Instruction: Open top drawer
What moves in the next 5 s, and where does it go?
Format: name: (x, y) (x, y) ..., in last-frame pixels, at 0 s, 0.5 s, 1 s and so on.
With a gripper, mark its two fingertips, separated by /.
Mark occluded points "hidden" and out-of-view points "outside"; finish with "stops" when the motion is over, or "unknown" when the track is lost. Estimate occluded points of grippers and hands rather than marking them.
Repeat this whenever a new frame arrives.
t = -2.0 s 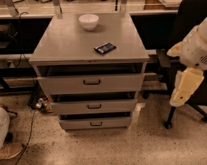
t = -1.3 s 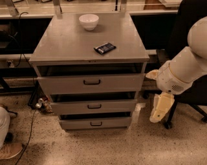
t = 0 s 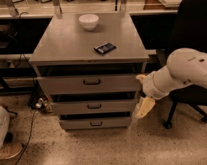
grey drawer with black handle: (91, 80) (91, 80) (91, 80) (91, 80) (91, 80) (91, 80) (91, 80) (91, 80) (91, 80) (91, 84) (91, 85)
robot gripper with yellow fingers: (136, 77)/(137, 117) (133, 76)/(134, 115) (131, 75)/(132, 114) (126, 73)/(127, 109) (122, 71)/(123, 105) (119, 68)/(120, 101) (116, 66)/(117, 98) (114, 68)/(115, 96) (114, 73)/(114, 92) (116, 80)/(116, 94) (116, 82)/(117, 94)

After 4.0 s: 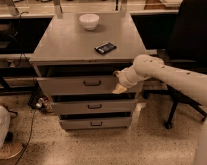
grey drawer with black handle: (91, 80) (91, 84) (91, 85) (91, 86) (91, 87) (91, 87) (91, 88) (91, 90) (91, 92) (90, 94) (90, 96)
robot gripper with yellow fingers: (114, 73)/(114, 92) (116, 80)/(116, 94) (116, 82)/(117, 94) (117, 85)/(118, 97) (118, 86)/(118, 98) (118, 87)/(118, 99) (118, 89)/(119, 101) (119, 92)/(119, 104) (120, 96)/(120, 108) (120, 99)/(120, 111) (121, 102)/(121, 114)

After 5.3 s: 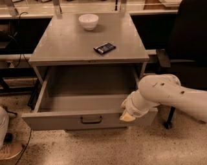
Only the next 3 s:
grey drawer with black handle: (90, 98) (90, 101) (90, 102) stops
robot gripper with yellow fingers: (121, 107)/(121, 119) (123, 113)/(122, 125) (122, 114)/(122, 126) (122, 114)/(122, 127) (123, 116)/(122, 133) (128, 97)/(128, 136) (136, 87)/(135, 125)

